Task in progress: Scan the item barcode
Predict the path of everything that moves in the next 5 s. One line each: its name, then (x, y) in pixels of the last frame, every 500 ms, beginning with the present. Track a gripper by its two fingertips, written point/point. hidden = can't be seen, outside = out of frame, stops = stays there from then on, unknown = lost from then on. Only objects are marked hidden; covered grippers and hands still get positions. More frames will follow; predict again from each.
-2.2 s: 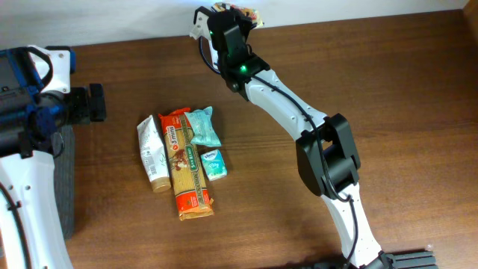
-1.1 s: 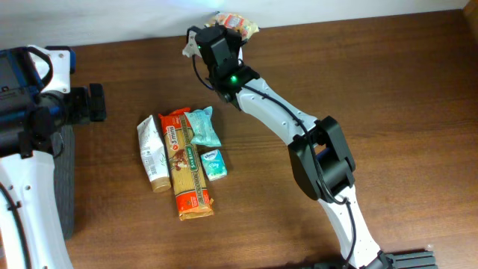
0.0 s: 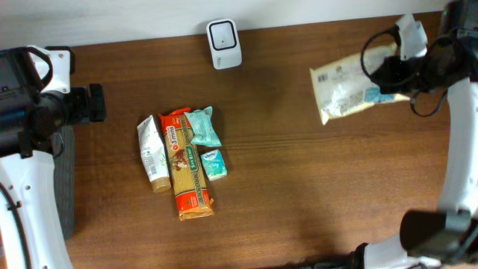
cream snack bag: (357, 82) (369, 128) (365, 132) stops
small teal tissue pack: (214, 165) (214, 165) (214, 165) (214, 165) (214, 165) (218, 164) (224, 163) (223, 165) (218, 159) (212, 152) (225, 172)
right gripper: (372, 76)/(373, 81) (383, 111)/(385, 115) (392, 76)/(394, 81) (278, 99)/(282, 107) (207, 149)/(214, 158) (214, 158)/(222, 166) (214, 165)/(223, 167) (207, 179)/(217, 173) (207, 169)/(217, 167) (207, 146)/(213, 152) (236, 155)/(240, 161)

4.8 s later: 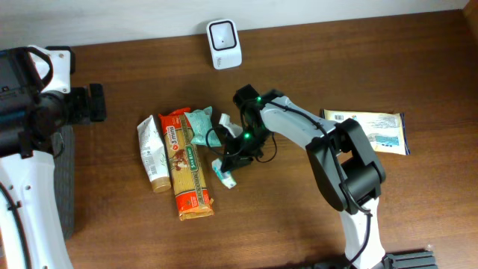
small teal tissue pack: (223, 173) (229, 169) (229, 169) (228, 169) (226, 168) (239, 123) (252, 78) (255, 30) hidden hidden hidden
right gripper: (222, 166)/(226, 172) (258, 140)/(261, 146) (243, 154)/(247, 161) (232, 166)/(236, 174) (232, 169)/(236, 174) (245, 124)/(249, 131) (259, 79)/(262, 88) (258, 32)/(261, 40) (238, 15)/(245, 19) (230, 19)/(238, 22) (223, 25)/(230, 27)

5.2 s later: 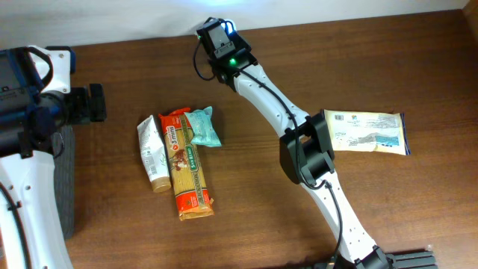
small teal tissue pack: hidden (309, 58) (358, 101) (377, 125) stops
mint green wipes pouch: (203, 127) (203, 127) (203, 127) (203, 127) (203, 127) (210, 132) (218, 138) (227, 144) (229, 145) (227, 147) (222, 152)
right gripper: (220, 27)/(227, 28) (289, 47)/(293, 56) (361, 98)/(363, 108) (332, 81)/(331, 92) (227, 112)/(229, 122) (209, 127)/(213, 136) (215, 134)/(220, 141) (222, 141)/(227, 147) (234, 122)/(237, 128) (234, 129)/(238, 133) (225, 138)/(228, 142)

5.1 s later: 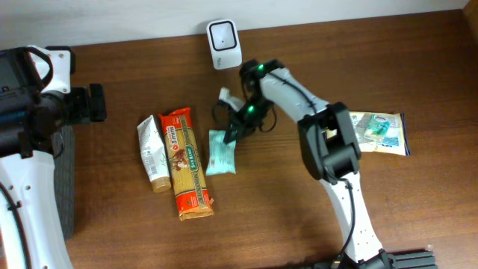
mint green wipes pouch: (221, 152) (227, 99) (254, 46) hidden (220, 3) (213, 6) (202, 23) (331, 79) (352, 115) (350, 123) (350, 123)
right gripper: (224, 140)/(227, 143) (237, 87)/(239, 92) (270, 38)/(272, 42) (242, 11)/(246, 13) (218, 4)/(224, 5) (212, 7)/(218, 8) (205, 28)/(210, 33) (338, 69)/(342, 74) (363, 80)/(362, 90) (307, 98)/(307, 110) (234, 122)/(237, 134)

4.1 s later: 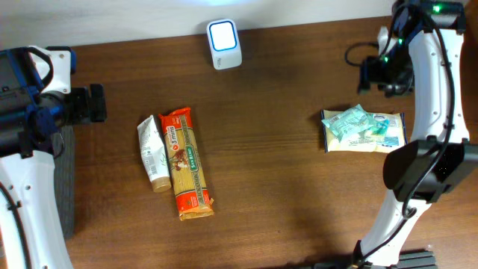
orange spaghetti pack: (186, 164) (187, 164) (187, 164) (227, 158) (276, 151) (255, 159) (255, 159) (255, 155) (266, 146) stops
right gripper: (361, 81)/(359, 93) (288, 104)/(289, 117) (214, 128)/(218, 141) (214, 140)/(223, 144) (242, 143)/(255, 138) (210, 139)/(217, 150) (267, 133)/(267, 147) (251, 134)/(254, 148) (248, 133)/(262, 137) (239, 147)/(261, 139) (242, 146)/(263, 140)

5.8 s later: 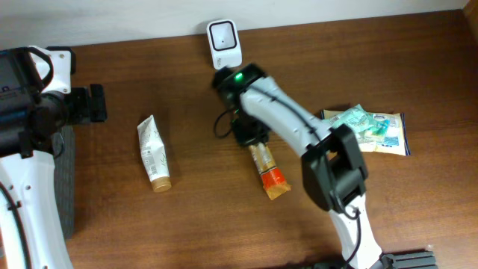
cream snack bag: (365, 132) (365, 132) (365, 132) (365, 132) (365, 132) (365, 132) (365, 132) (365, 132) (372, 132) (379, 131) (385, 131)
small teal tissue pack: (377, 128) (377, 128) (377, 128) (377, 128) (377, 128) (377, 128) (377, 128) (377, 128) (385, 127) (394, 126) (402, 125)
mint green wipes pouch: (350, 123) (350, 123) hidden (350, 123) (350, 123) (350, 123) (350, 123) (350, 123) (359, 122) (368, 120) (377, 119)
orange spaghetti pack: (261, 149) (248, 153) (238, 125) (230, 97) (222, 68) (213, 39) (207, 18) (210, 31) (253, 65) (297, 98) (340, 131)
right gripper: (246, 144)/(266, 140) (231, 151)/(246, 147) (232, 113)/(235, 120) (230, 81)/(227, 93) (223, 55)/(222, 67) (214, 31)/(216, 41) (207, 14)/(211, 23) (207, 25)/(210, 36) (208, 47)/(211, 58) (209, 69)/(211, 81) (210, 90)/(212, 103)

